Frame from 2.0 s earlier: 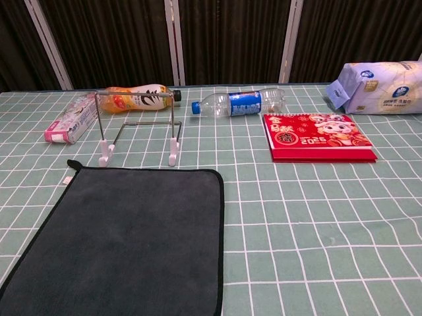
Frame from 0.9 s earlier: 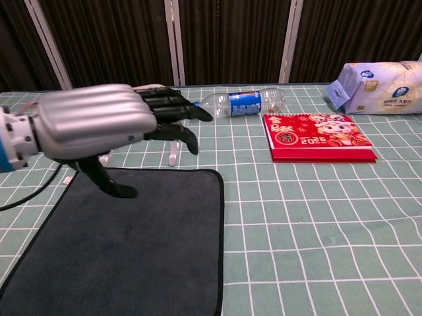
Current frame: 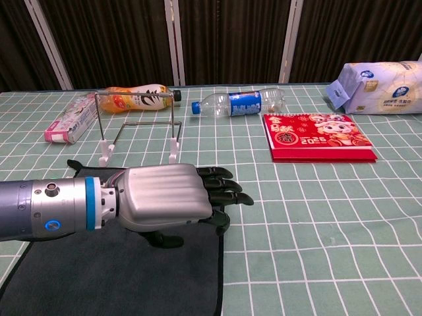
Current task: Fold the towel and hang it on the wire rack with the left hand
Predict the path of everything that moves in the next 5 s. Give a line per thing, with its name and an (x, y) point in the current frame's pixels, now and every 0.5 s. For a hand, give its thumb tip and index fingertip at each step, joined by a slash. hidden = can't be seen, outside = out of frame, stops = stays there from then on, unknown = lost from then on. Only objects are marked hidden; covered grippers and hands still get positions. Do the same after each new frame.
blue and grey towel: (125, 245) (125, 245) (125, 245) (123, 245) (118, 245) (111, 244) (95, 243) (84, 244) (77, 243) (72, 242) (71, 242)
left robot hand: (182, 242)/(219, 234) (191, 244)/(226, 235) (195, 246)/(225, 238) (191, 245)/(215, 238) (182, 240)/(197, 235) (167, 230)/(179, 223) (113, 233)/(125, 224) (75, 234)/(88, 225) (54, 236)/(67, 226) (44, 229)/(59, 221) (17, 228)/(44, 187)

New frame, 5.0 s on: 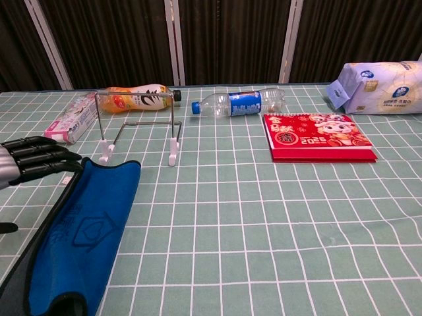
left robot hand: (17, 228)/(44, 187) (0, 235)/(48, 197) (6, 288)/(39, 259) (21, 311)/(44, 288) (33, 309)/(52, 292) (40, 302)/(51, 295) (29, 302)/(38, 298) (0, 307)/(7, 299) (0, 312)/(1, 304) (0, 254)/(18, 216) (44, 200)/(68, 165)

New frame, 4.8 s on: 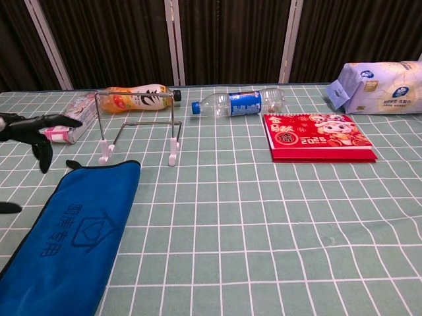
blue and grey towel: (69, 244) (69, 244) (69, 244) (69, 244) (69, 244) (69, 244) (69, 244) (69, 244) (76, 226) (96, 150) (108, 95)
left robot hand: (20, 209)/(44, 172) (79, 188)/(104, 156) (119, 173)/(142, 147) (122, 173)/(139, 156) (124, 179)/(138, 165) (125, 180)/(135, 166) (123, 180)/(130, 168) (118, 177)/(123, 167) (104, 151)/(110, 140) (76, 76)/(84, 62) (93, 24)/(100, 18)

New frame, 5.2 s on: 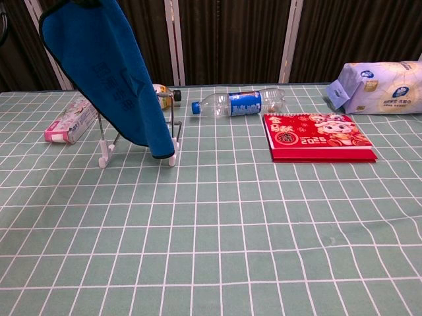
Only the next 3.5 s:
blue and grey towel: (112, 72) (113, 69) (125, 85) (127, 100) (127, 111) (126, 117) stops
left robot hand: (100, 4)/(107, 0) (107, 0)/(115, 0) (121, 15)/(129, 4) (140, 44)/(147, 34) (151, 72)/(157, 61) (158, 84)/(182, 35) (125, 50)/(143, 6) outside

